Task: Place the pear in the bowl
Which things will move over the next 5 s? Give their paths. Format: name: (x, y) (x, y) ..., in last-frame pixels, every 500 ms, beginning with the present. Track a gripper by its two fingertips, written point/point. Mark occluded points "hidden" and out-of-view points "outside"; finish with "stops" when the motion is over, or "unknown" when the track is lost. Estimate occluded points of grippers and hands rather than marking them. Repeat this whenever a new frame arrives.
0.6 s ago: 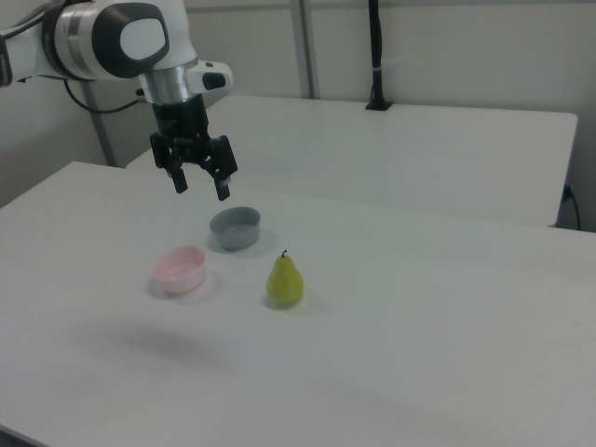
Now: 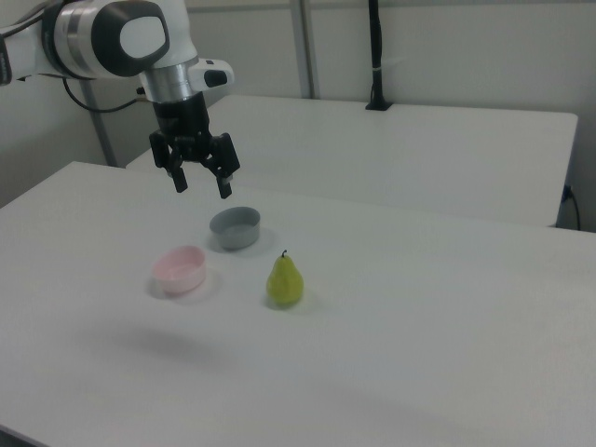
green pear: (285, 281) (285, 281) (285, 281) (284, 278) (282, 265) (280, 252) (256, 233) (213, 208) (193, 215) (183, 234) (173, 253)
gripper: (226, 196)/(186, 191) (247, 196)/(203, 194) (282, 232)/(240, 229) (297, 276)/(258, 273) (302, 284)/(267, 282) (299, 280)/(270, 278) (285, 220)/(254, 218) (235, 208)/(207, 206) (176, 204)/(150, 201) (175, 236)/(149, 234) (184, 255)/(160, 254)

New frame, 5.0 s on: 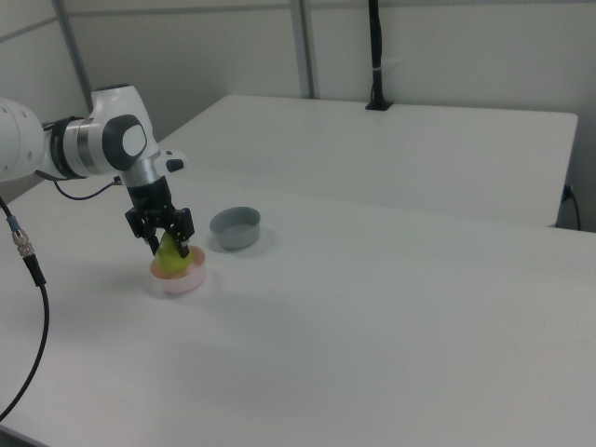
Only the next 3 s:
gripper: (184, 255)/(160, 254) (188, 262)/(163, 260) (191, 260)/(161, 258) (194, 243)/(161, 241) (188, 205)/(154, 204) (221, 194)/(183, 190) (232, 192)/(195, 187)

